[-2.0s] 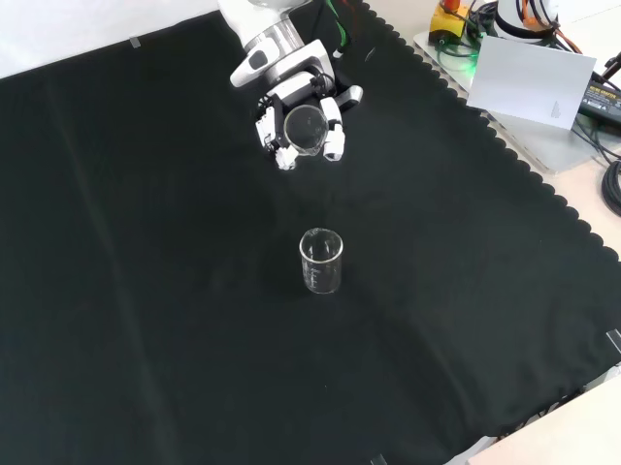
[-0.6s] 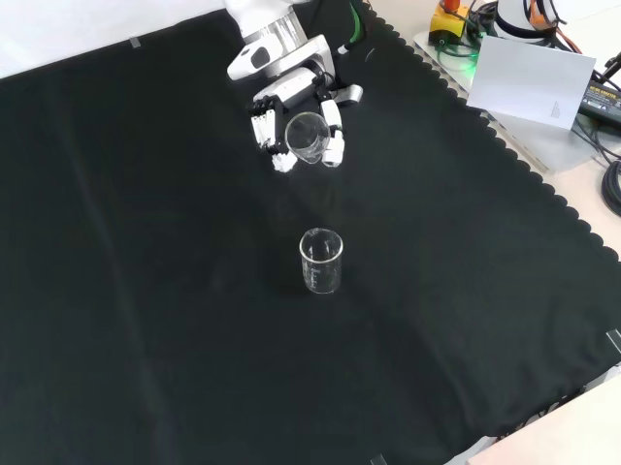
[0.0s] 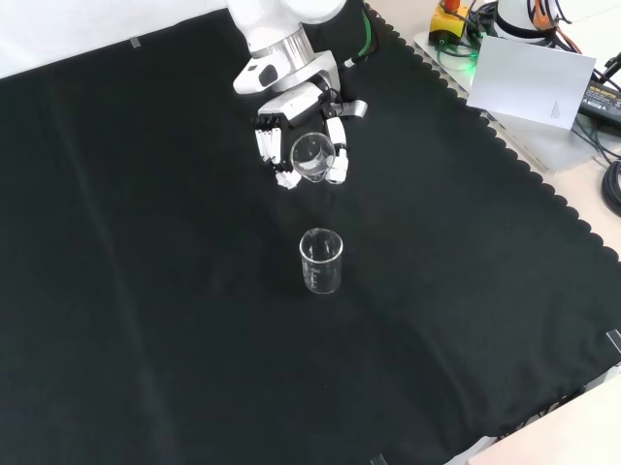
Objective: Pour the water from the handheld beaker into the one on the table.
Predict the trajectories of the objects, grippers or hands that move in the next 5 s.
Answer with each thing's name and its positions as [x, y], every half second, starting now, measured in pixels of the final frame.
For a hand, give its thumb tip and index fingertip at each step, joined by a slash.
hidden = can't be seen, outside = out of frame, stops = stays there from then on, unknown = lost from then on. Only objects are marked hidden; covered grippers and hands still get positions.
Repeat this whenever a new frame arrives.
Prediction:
clear glass beaker: [311, 154] [313, 163] [315, 171] [315, 179] [314, 186] [313, 191] [310, 190] [311, 192] [313, 194] stops
white robot hand: [333, 179]/[291, 185] [335, 189]/[292, 193] [337, 197]/[295, 201] [335, 205]/[293, 208] [333, 213]/[291, 214] [329, 218]/[288, 220] [326, 216]/[286, 218] [327, 217]/[288, 220] stops

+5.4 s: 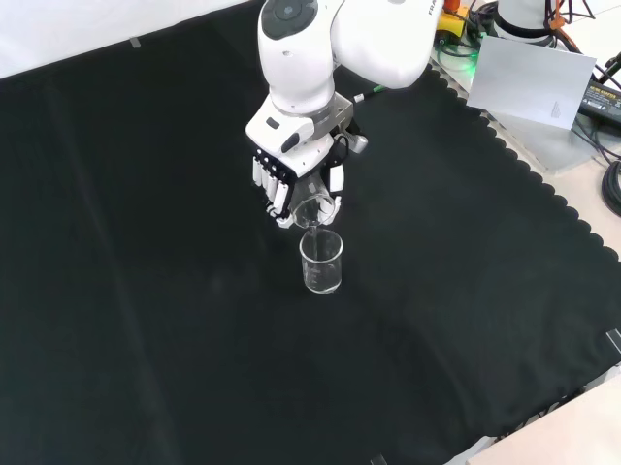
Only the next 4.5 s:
clear glass beaker: [310, 199] [313, 201] [315, 203] [316, 205] [319, 208] [321, 210] [320, 206] [319, 194] [315, 183] [301, 171]
white robot hand: [324, 220]/[286, 225] [326, 221]/[289, 226] [328, 222]/[291, 227] [329, 224]/[292, 230] [332, 226]/[294, 233] [334, 227]/[296, 234] [333, 225]/[295, 232] [335, 218]/[295, 222] [333, 210]/[291, 211] [322, 198]/[278, 199]

